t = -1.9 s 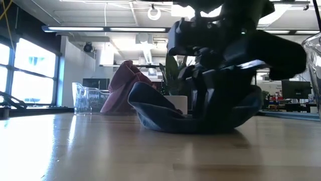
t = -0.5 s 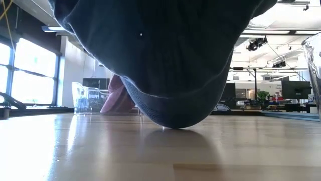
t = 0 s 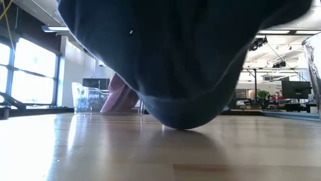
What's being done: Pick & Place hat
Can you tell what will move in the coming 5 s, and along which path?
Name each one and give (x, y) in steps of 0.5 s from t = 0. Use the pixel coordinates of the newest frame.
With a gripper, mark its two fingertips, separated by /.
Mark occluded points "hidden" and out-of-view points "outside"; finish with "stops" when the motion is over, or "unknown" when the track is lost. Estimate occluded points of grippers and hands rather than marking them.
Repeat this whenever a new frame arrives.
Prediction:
dark blue baseball cap: (173, 53) (173, 53) (105, 63) (195, 34) (191, 26) (168, 24) (150, 31) (143, 33) (147, 35) (186, 27) (245, 20)
robot's left gripper: (116, 2)/outside outside outside outside outside outside outside outside outside outside outside

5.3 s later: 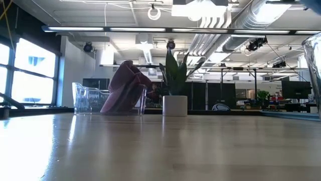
dark blue baseball cap: (312, 5) (282, 7) (251, 9) (221, 11) hidden (303, 9) (297, 11) (300, 12) (309, 10) (315, 8) hidden
robot's left gripper: outside outside outside outside outside outside (260, 10)/outside outside outside outside outside

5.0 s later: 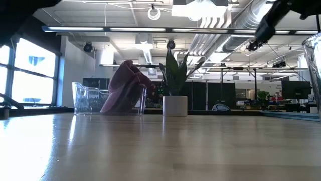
clear plastic bin: (314, 70) (314, 70) (314, 70) (314, 70) (314, 70) (314, 70) (314, 70) (313, 72) (312, 74) (312, 74) (304, 80)

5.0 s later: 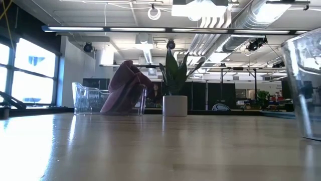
dark blue baseball cap: hidden (318, 108) (310, 101) (302, 94) (299, 91) (297, 89) (296, 88) (297, 89) (297, 90) (299, 91) (303, 94)
clear plastic bin: (304, 80) (302, 81) (295, 81) (288, 81) (285, 81) (284, 81) (283, 80) (283, 80) (283, 79) (285, 80) (289, 80)
robot's left gripper: outside outside outside outside outside (217, 26)/(217, 26) (253, 59)/(253, 59) (280, 75)/(280, 75) (302, 71)/(302, 71) (308, 65)/(308, 65) outside

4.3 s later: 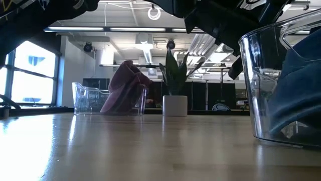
dark blue baseball cap: (297, 90) (301, 93) (305, 95) (305, 96) hidden hidden hidden hidden hidden hidden hidden
clear plastic bin: (283, 79) (287, 80) (292, 80) (295, 79) (309, 73) (313, 70) stops
robot's left gripper: (306, 68)/(306, 68) (299, 22)/(299, 22) outside outside outside outside outside outside outside outside outside
robot's right gripper: outside outside outside (275, 85)/(275, 85) outside outside outside outside outside (265, 7)/(265, 7) (254, 37)/(254, 37)

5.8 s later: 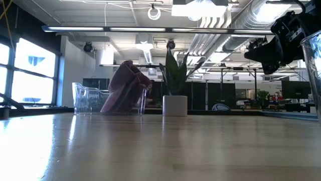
robot's left gripper: outside outside outside outside (47, 8)/(47, 8) (85, 50)/(85, 50) (81, 45)/(81, 45) stops
robot's right gripper: (244, 55)/(244, 55) (244, 57)/(244, 57) (248, 38)/(248, 38) (247, 34)/(247, 34) (247, 35)/(247, 35) (247, 36)/(247, 36) (247, 36)/(247, 36) (247, 36)/(247, 36) (247, 36)/(247, 36) (247, 39)/(247, 39) (253, 44)/(253, 44)

